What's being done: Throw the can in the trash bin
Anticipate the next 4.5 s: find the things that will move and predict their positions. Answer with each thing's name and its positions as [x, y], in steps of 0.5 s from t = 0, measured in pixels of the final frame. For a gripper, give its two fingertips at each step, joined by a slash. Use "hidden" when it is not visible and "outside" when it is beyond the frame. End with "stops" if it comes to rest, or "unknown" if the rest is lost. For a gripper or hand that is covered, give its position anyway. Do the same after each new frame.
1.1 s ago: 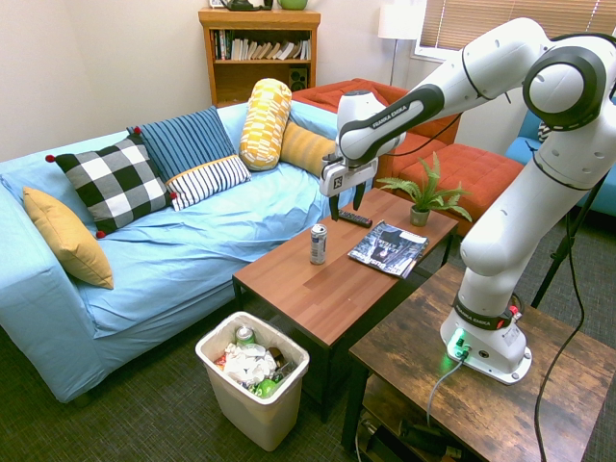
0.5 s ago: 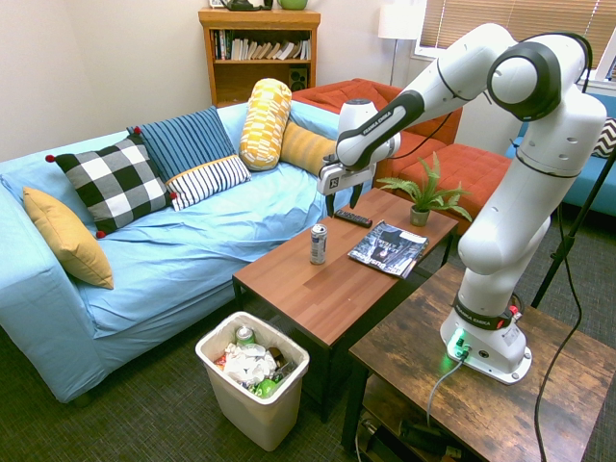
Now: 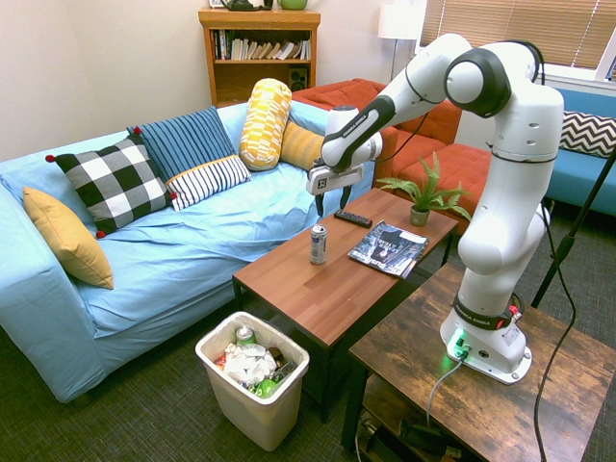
silver drink can: [318, 244] [318, 244] [318, 244] [318, 244] [316, 240] [306, 232] [269, 221] [240, 247] [230, 281] [231, 300]
robot gripper: [321, 217]/[342, 209] [310, 229]/[331, 222] [309, 239]/[329, 232] [308, 242]/[329, 235] [308, 240]/[325, 233] [302, 234]/[314, 228] [266, 225]/[278, 218] [237, 252]/[250, 242] [226, 288]/[239, 276] [229, 308]/[240, 295]

